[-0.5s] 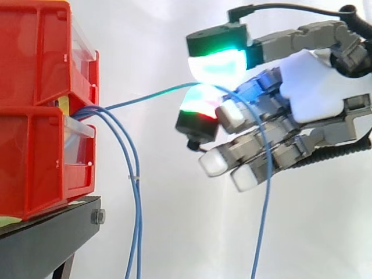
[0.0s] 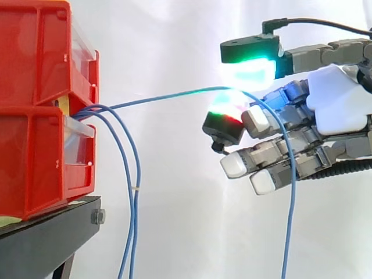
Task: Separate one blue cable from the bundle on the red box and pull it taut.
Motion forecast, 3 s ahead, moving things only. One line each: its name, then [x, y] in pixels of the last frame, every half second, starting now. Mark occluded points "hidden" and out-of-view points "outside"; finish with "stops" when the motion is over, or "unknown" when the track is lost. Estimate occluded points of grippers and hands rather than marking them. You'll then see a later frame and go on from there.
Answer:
robot's hand: [262, 82] [264, 89] stops

